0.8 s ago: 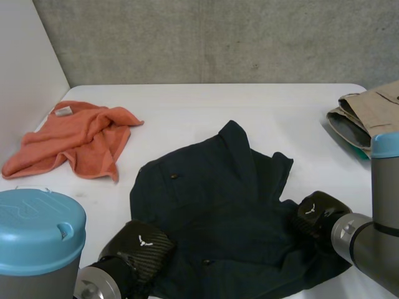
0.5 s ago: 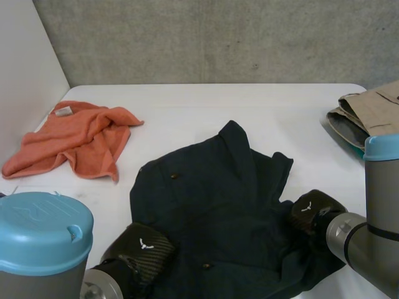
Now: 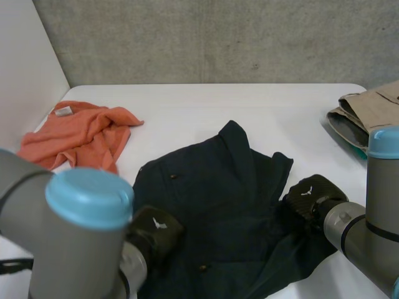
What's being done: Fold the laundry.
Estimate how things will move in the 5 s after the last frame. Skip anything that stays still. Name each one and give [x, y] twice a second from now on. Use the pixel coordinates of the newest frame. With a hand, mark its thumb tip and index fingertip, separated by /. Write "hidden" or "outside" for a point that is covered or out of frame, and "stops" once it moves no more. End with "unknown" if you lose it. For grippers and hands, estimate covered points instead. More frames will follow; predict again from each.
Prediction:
dark navy shorts: [223, 221] [215, 215] [212, 205] [185, 164] [194, 172] [210, 191] [206, 188] [208, 178] [207, 177] [206, 179] [206, 182]
left robot hand: [153, 283]/[173, 257] [156, 290]/[176, 265] [129, 213]/[142, 189] [175, 110]/[186, 88] [186, 136]/[207, 87] [158, 251]/[184, 199] [153, 266]/[171, 241] [134, 182]/[149, 159] [127, 185]/[144, 160] [127, 197]/[144, 173] [127, 206]/[144, 182]
right robot hand: [298, 234]/[282, 213] [296, 207]/[281, 184] [286, 238]/[261, 190] [302, 224]/[275, 167] [318, 203]/[290, 147] [296, 211]/[269, 176] [283, 209]/[261, 187] [298, 246]/[270, 207] [291, 221]/[266, 186] [291, 215]/[267, 185] [293, 218]/[269, 193]

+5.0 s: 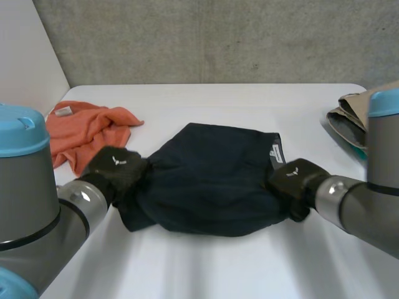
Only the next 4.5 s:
dark navy shorts: [206, 182] [209, 100] [212, 19] [209, 148] [216, 194] [214, 204] [209, 199] [208, 199] [211, 197] [221, 212]
left robot hand: [127, 206]/[144, 182] [112, 109]/[127, 91] [97, 12]/[109, 0] [125, 187]/[138, 166] [144, 179]/[172, 137] [144, 173]/[168, 135] [136, 167]/[150, 145] [131, 208]/[154, 176] [144, 257]/[166, 226] [144, 289]/[161, 264]
right robot hand: [293, 218]/[269, 193] [303, 133]/[284, 109] [313, 49]/[298, 25] [288, 189]/[271, 166] [305, 224]/[282, 201] [309, 234]/[284, 210] [309, 235]/[282, 209] [301, 220]/[280, 195] [307, 205]/[293, 183] [333, 246]/[308, 221]

